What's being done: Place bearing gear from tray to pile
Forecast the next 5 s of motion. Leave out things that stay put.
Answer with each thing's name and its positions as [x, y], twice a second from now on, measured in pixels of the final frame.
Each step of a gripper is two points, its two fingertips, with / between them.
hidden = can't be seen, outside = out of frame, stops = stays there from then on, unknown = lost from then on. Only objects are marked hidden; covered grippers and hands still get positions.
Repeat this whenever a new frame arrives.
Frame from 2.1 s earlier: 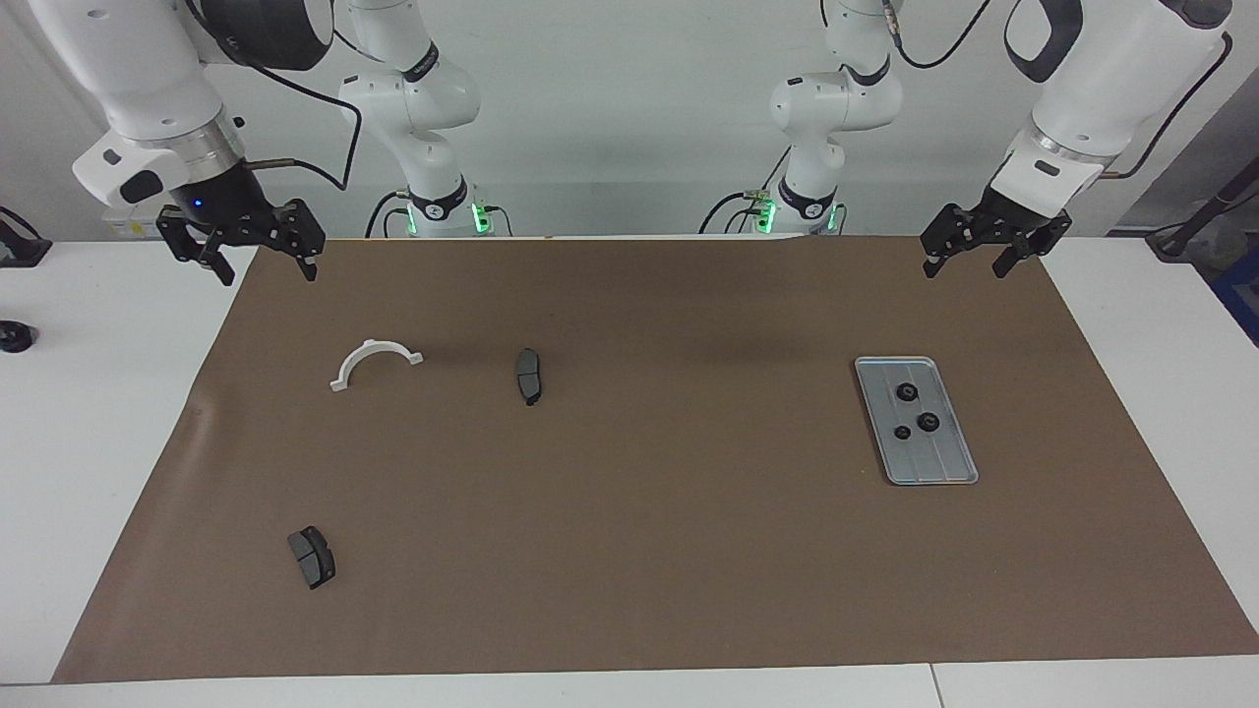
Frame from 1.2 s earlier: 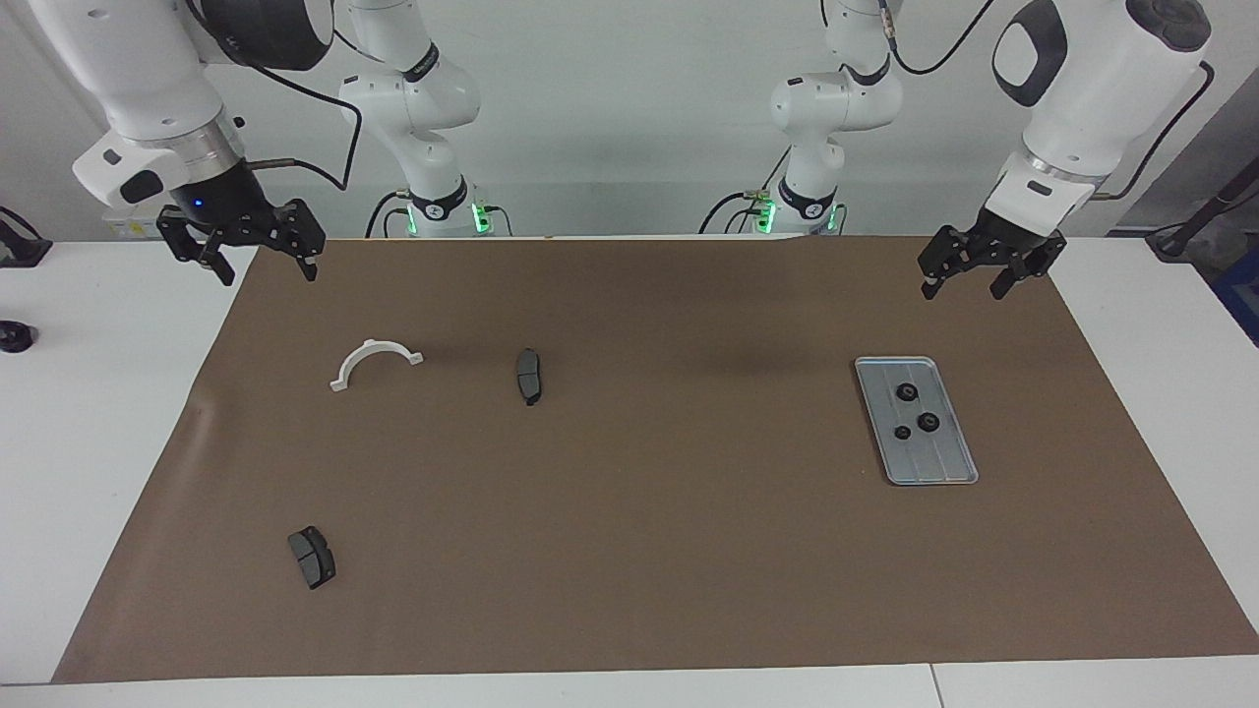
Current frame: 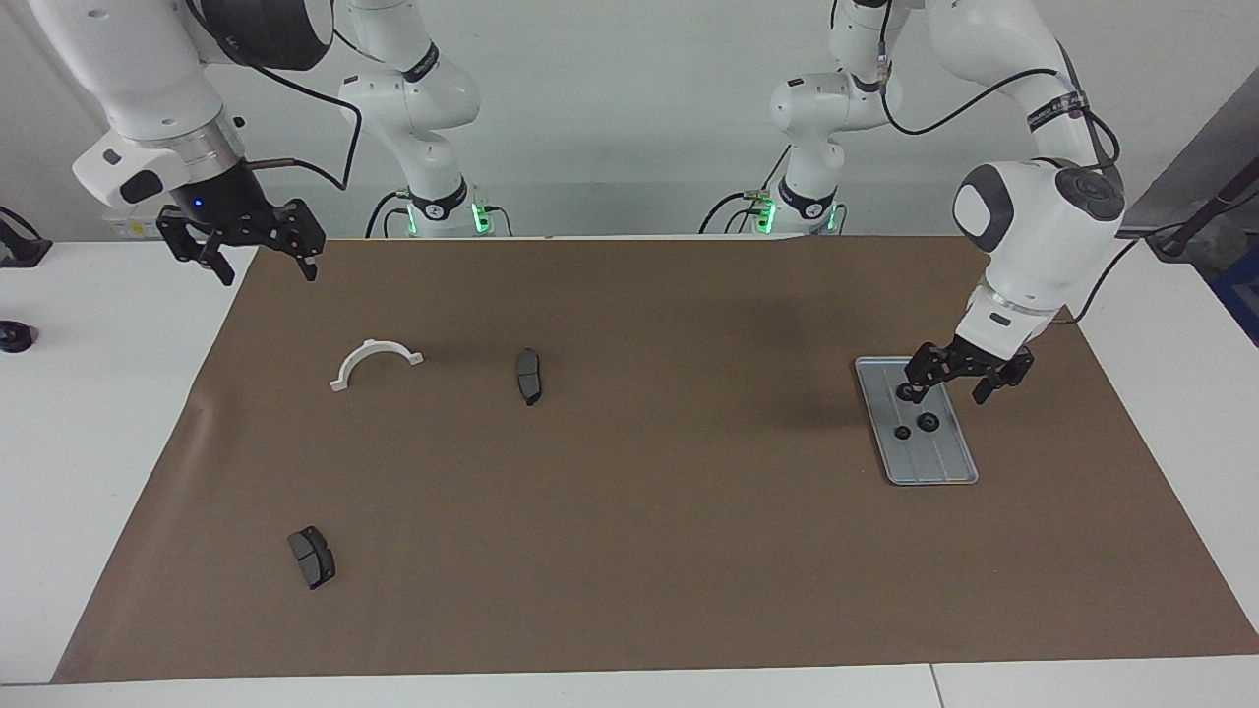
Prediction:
small black bearing gear: [901, 433] [901, 433] [901, 433] [901, 433] [901, 433] [906, 429] [845, 415] [705, 417] [612, 437] [610, 454] [610, 454]
robot's left gripper: [921, 404]/[979, 405] [914, 427]/[957, 429] [898, 430]/[927, 432] [895, 440]/[922, 442] [894, 439]/[918, 441] [900, 437]/[914, 438] [848, 416]/[862, 416] [674, 404]/[688, 403] [602, 448]/[615, 446] [608, 465]/[639, 457] [752, 433]/[803, 414]
robot's right gripper: [231, 280]/[308, 276] [231, 280]/[308, 276] [230, 280]/[306, 276] [230, 280]/[307, 276] [229, 280]/[306, 276] [229, 279]/[306, 277] [248, 281]/[323, 277] [260, 281]/[335, 276] [264, 297]/[338, 292] [313, 316]/[386, 313] [417, 365]/[485, 360]

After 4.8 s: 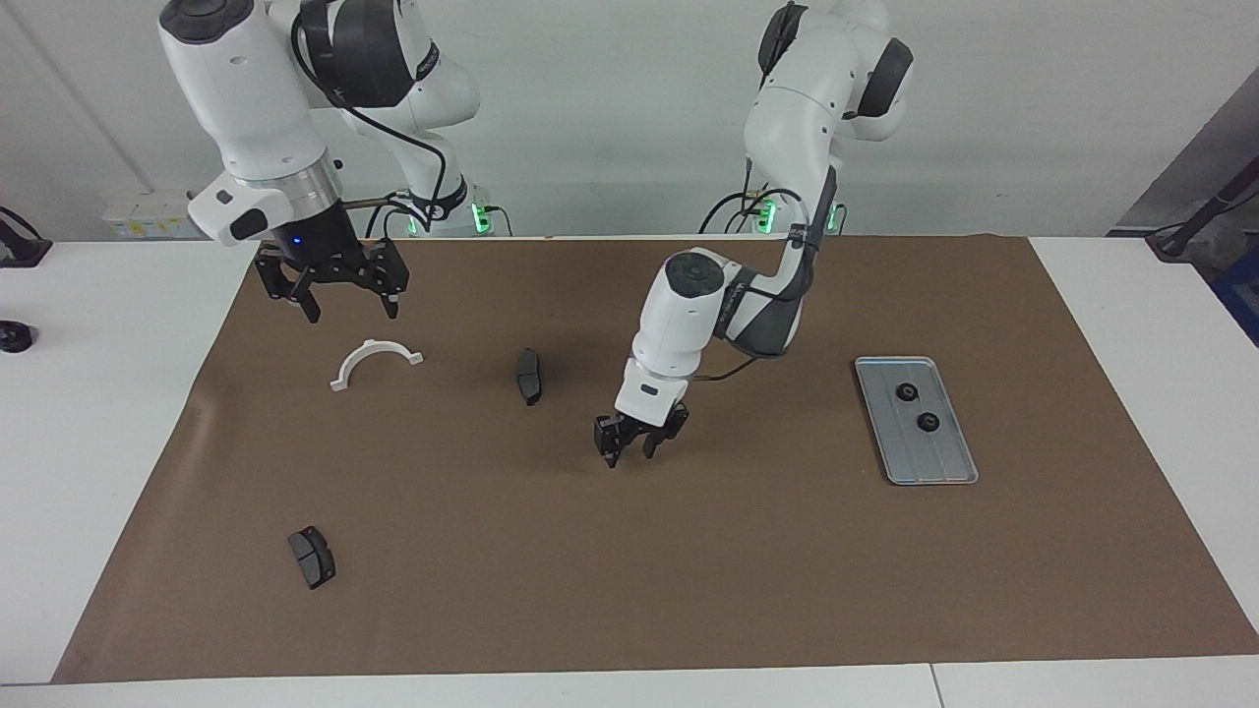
small black bearing gear: [610, 454] [610, 454] [610, 454] [610, 454] [610, 454] [610, 454] [610, 454] [605, 454] [548, 473] [438, 489] [345, 490]
large black bearing gear: [907, 391] [907, 391] [907, 391] [907, 391] [907, 391] [905, 391] [911, 386] [879, 384] [803, 387] [677, 399] [618, 425]
robot's left gripper: [658, 451]/[709, 433] [849, 421]/[899, 403] [916, 409]/[959, 392] [898, 396]/[919, 388] [897, 398]/[917, 389] [898, 398]/[913, 392] [910, 393]/[928, 387] [870, 385]/[889, 380] [819, 393]/[838, 389] [653, 400]/[672, 396] [604, 438]/[621, 435]
robot's right gripper: [352, 344]/[423, 339] [481, 397]/[547, 393] [560, 449]/[620, 445] [597, 466]/[653, 461] [584, 470]/[628, 468] [592, 468]/[623, 467] [591, 459]/[617, 458] [597, 457]/[611, 456] [555, 477]/[570, 477] [436, 490]/[451, 490] [318, 492]/[334, 492]

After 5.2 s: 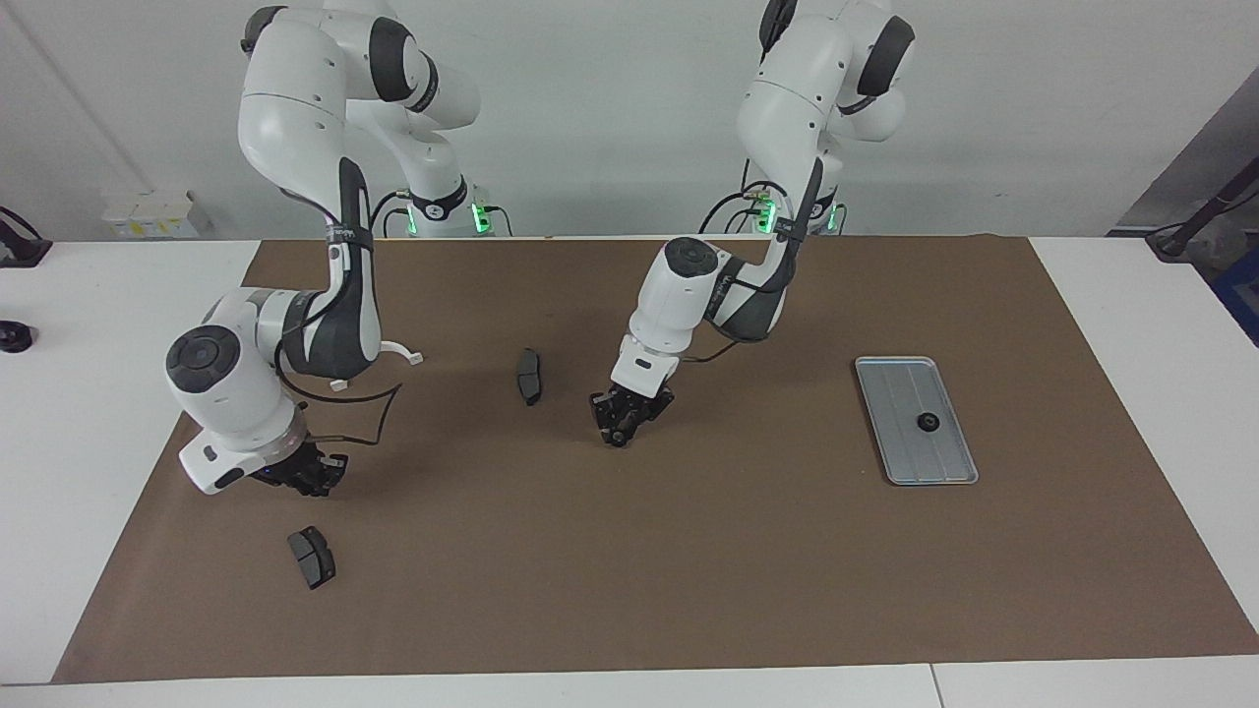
large black bearing gear: [616, 437] [618, 441] [618, 441] [618, 441] [618, 441] [618, 441] [617, 441] [612, 443] [568, 467] [448, 509] [390, 519]
large black bearing gear: [926, 421] [926, 421] [926, 421] [926, 421] [926, 421] [926, 421] [926, 421] [922, 421] [878, 410] [691, 390] [626, 418]
robot's left gripper: [603, 441]/[622, 438] [636, 438]/[681, 421] [838, 441]/[869, 410] [934, 438]/[973, 415] [916, 432]/[946, 415] [917, 432]/[945, 418] [919, 434]/[939, 424] [931, 437]/[947, 429] [884, 422]/[902, 415] [682, 399]/[701, 395] [610, 431]/[629, 428]
robot's right gripper: [307, 491]/[323, 491] [294, 490]/[343, 493] [406, 500]/[463, 501] [535, 469]/[589, 467] [585, 445]/[635, 440] [602, 435]/[645, 430] [604, 442]/[634, 438] [601, 452]/[621, 450] [561, 476]/[582, 475] [433, 517]/[456, 517] [372, 526]/[395, 525]

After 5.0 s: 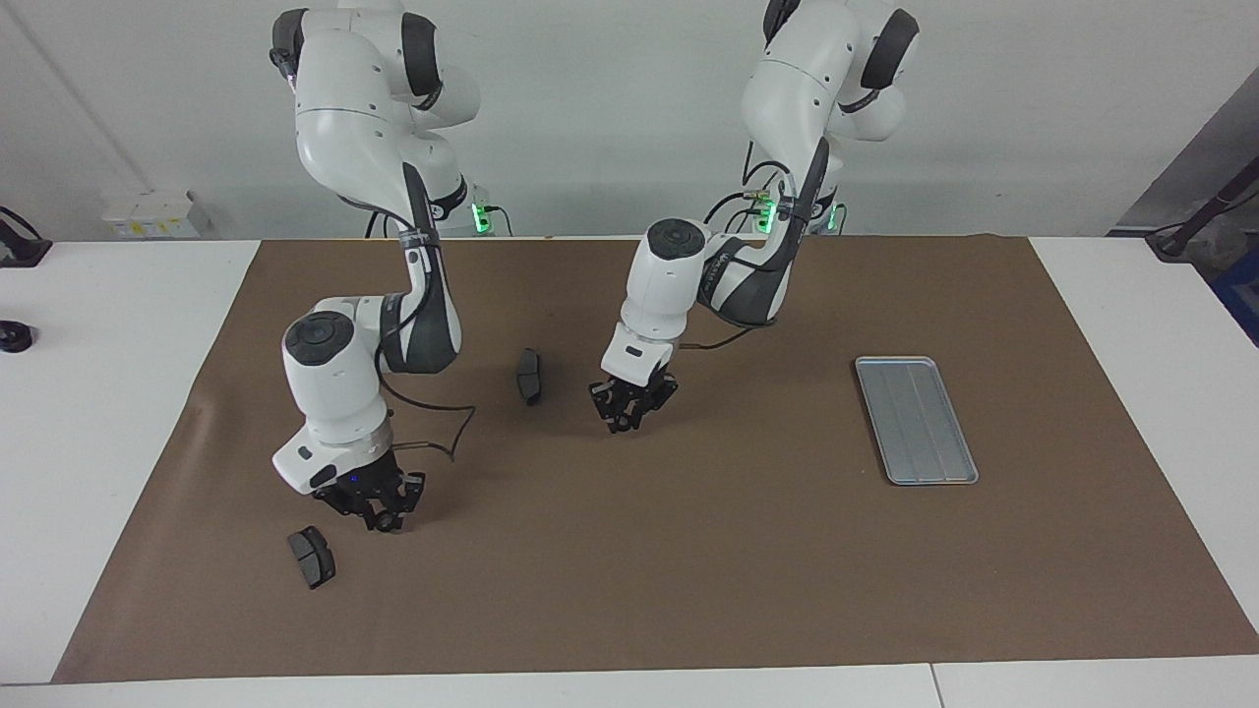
large black bearing gear: [622, 421] [627, 437] [627, 437] [627, 437] [627, 437] [627, 437] [627, 437] [626, 437] [621, 438] [492, 477] [417, 475]
robot's left gripper: [611, 434]/[629, 430] [608, 438]/[653, 428] [723, 424]/[777, 409] [828, 382]/[892, 386] [883, 321]/[951, 328] [901, 281]/[968, 280] [900, 270]/[966, 269] [911, 260]/[977, 259] stops
robot's right gripper: [366, 527]/[390, 526] [347, 528]/[384, 527] [406, 525]/[460, 524] [565, 483]/[616, 478] [595, 465]/[637, 461] [607, 449]/[643, 446] [611, 446]/[639, 443] [614, 444]/[635, 442] [606, 449]/[626, 447] [493, 487]/[514, 487] [402, 481]/[424, 483]

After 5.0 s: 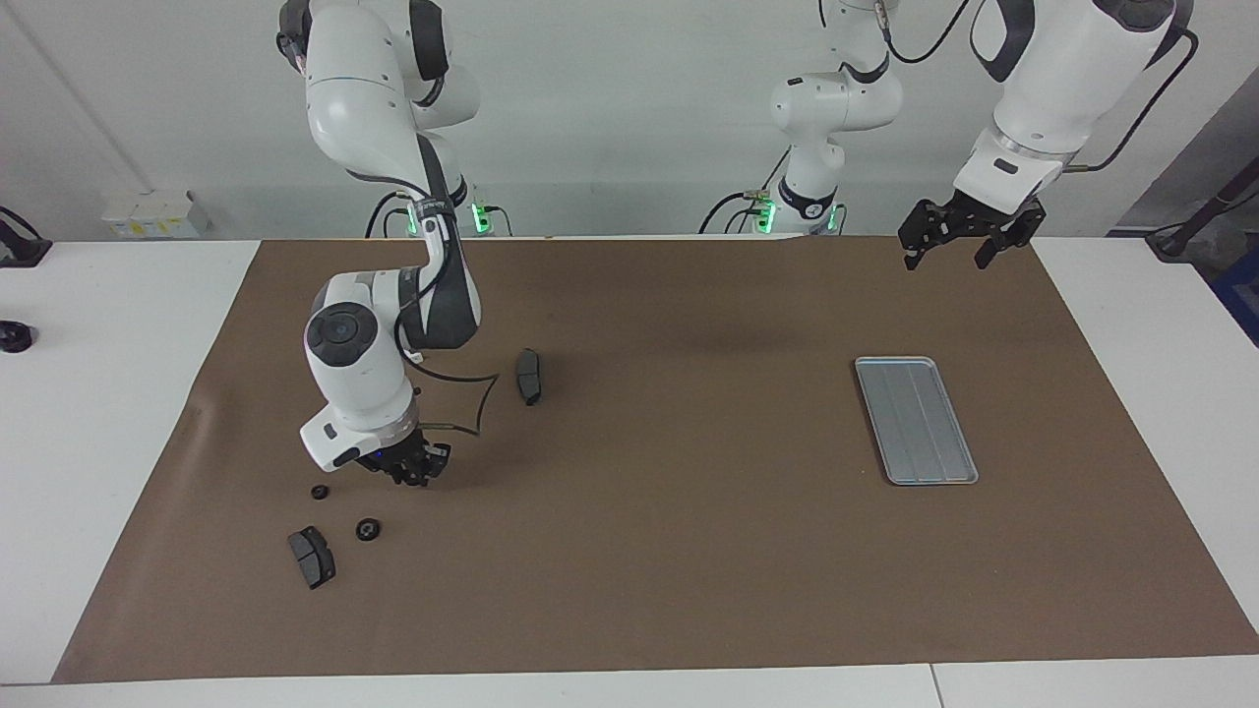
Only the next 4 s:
robot's right gripper: [400, 480]/[422, 482] [386, 471]/[421, 475] [331, 423]/[392, 433] [277, 358]/[343, 365] [266, 307]/[333, 311] [251, 286]/[320, 288] [233, 271]/[301, 272] [212, 260]/[280, 261] [207, 256]/[278, 258]

